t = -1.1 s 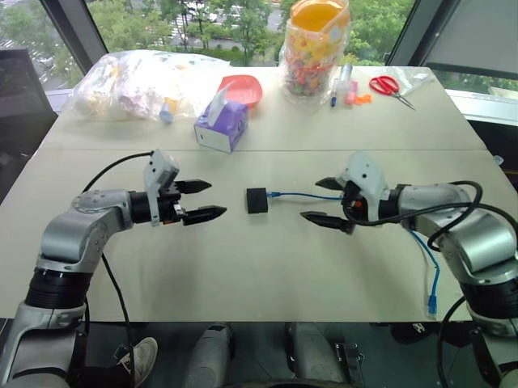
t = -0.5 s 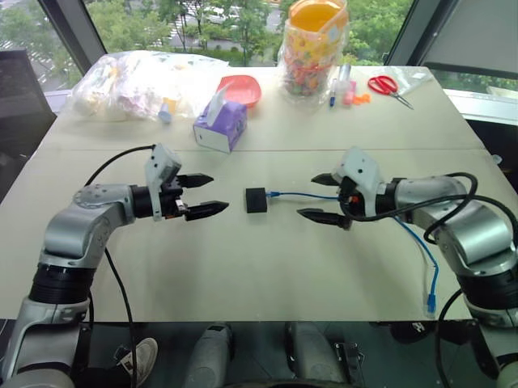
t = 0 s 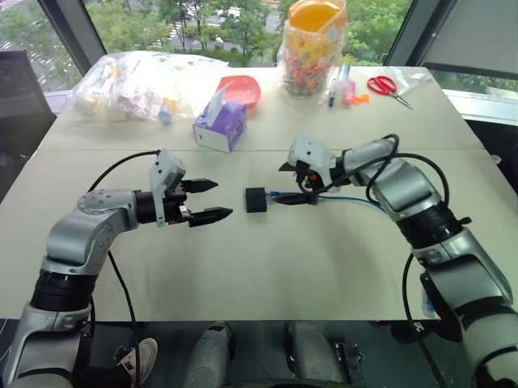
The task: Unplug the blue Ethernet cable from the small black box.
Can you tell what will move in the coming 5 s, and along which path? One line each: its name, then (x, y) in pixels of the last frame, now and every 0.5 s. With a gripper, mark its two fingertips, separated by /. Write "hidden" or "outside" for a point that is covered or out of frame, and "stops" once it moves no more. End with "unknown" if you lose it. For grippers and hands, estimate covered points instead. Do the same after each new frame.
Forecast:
small black box: (257, 200) (249, 200) (247, 200) (240, 196) (239, 179) (256, 174) (250, 180) (245, 183) (238, 186) (237, 188) (239, 191)
blue Ethernet cable: (382, 211) (375, 207) (373, 206) (368, 205) (368, 208) (378, 219) (375, 220) stops
left gripper: (219, 184)/(234, 210) (219, 190)/(235, 217) (218, 188)/(233, 215) (218, 182)/(234, 208) (222, 162)/(237, 185) (231, 153)/(244, 173) (244, 164)/(251, 179) (249, 171)/(250, 182) (243, 174)/(244, 185) (241, 176)/(242, 188) (244, 179)/(244, 190)
right gripper: (278, 170)/(271, 199) (264, 175)/(257, 198) (268, 179)/(263, 202) (258, 183)/(252, 198) (252, 173)/(250, 177) (271, 164)/(270, 170) (266, 168)/(264, 175) (269, 167)/(265, 188) (274, 167)/(265, 201) (270, 174)/(257, 192) (261, 182)/(253, 193)

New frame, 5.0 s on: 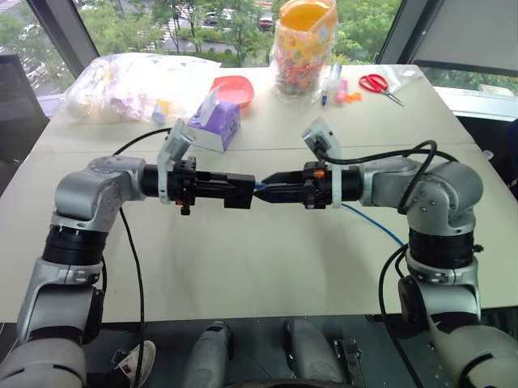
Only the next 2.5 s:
small black box: (239, 191) (239, 193) (236, 194) (243, 195) (264, 197) (263, 194)
blue Ethernet cable: (372, 220) (371, 221) (372, 221) (385, 219) (405, 214) (411, 214)
left gripper: (244, 179)/(244, 190) (243, 180)/(243, 191) (240, 181)/(241, 192) (246, 184)/(247, 194) (266, 188)/(269, 196) (263, 186)/(270, 197)
right gripper: (261, 182)/(253, 193) (257, 187)/(256, 191) (265, 186)/(264, 190) (293, 176)/(285, 182) (330, 160)/(306, 171) (343, 161)/(315, 171)

